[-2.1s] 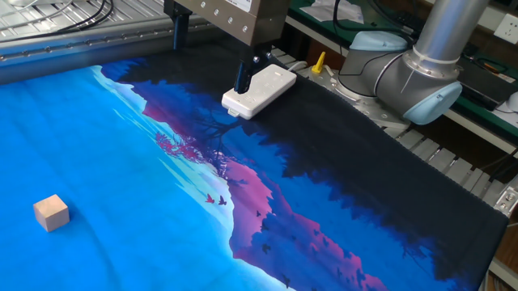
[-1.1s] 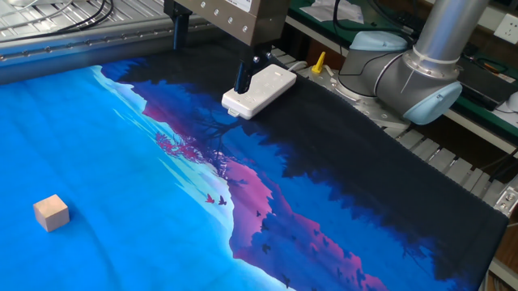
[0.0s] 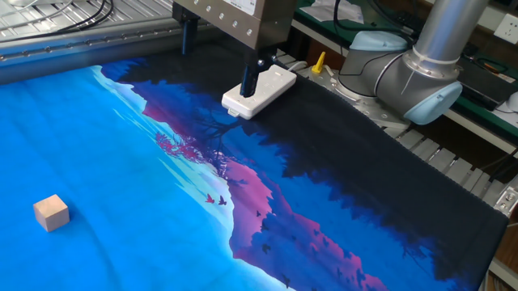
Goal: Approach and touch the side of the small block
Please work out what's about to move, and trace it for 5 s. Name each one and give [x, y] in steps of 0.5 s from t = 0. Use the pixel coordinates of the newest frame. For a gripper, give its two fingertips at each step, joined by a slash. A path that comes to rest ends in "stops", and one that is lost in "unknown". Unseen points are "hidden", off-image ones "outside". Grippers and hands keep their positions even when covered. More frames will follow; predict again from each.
gripper: [219, 75]/[215, 72] [200, 84]/[197, 81] [187, 106]/[183, 103] [214, 139]/[162, 104] [201, 134]/[164, 110] [200, 121]/[196, 119] [225, 126]/[172, 90] [225, 129]/[161, 87] [199, 112]/[173, 93] [196, 116]/[171, 96] [195, 117]/[171, 96]

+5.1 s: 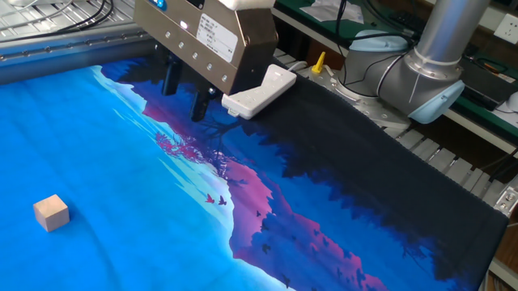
gripper: [195, 117]/[171, 96] [175, 115]/[171, 112] [165, 128]/[161, 125] [164, 130]/[160, 127] [171, 128]/[168, 125] [182, 121]/[178, 118] [173, 135]/[169, 132] [145, 164]/[141, 161] [112, 186]/[109, 182] [106, 195]/[103, 192] [108, 200]/[105, 196]

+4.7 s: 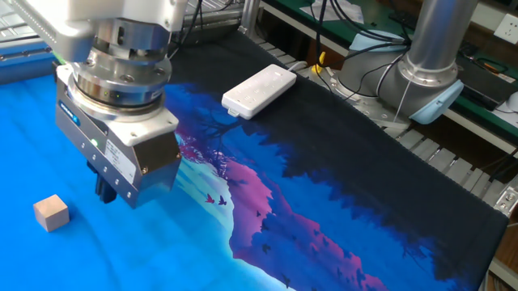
gripper: [108, 198]/[104, 194] [109, 201]/[106, 197] [109, 213]/[106, 209] [103, 221]/[100, 217] [76, 211]/[73, 208] [75, 218]/[72, 214] [86, 218]/[83, 215] [89, 218]/[86, 215] [96, 213]/[93, 210] [97, 212]/[94, 208] [91, 215]/[88, 212]

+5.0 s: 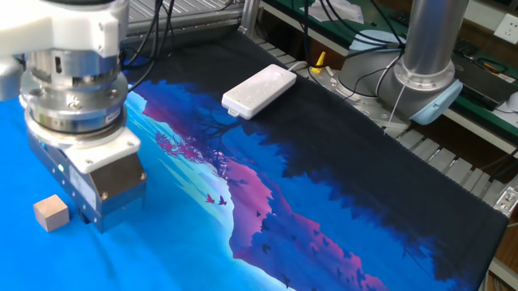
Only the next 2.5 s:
gripper: [91, 215]/[88, 212] [82, 228]/[79, 224] [74, 230]/[71, 226] [68, 228]/[65, 224] [66, 223]/[62, 219] [72, 224]/[69, 220]

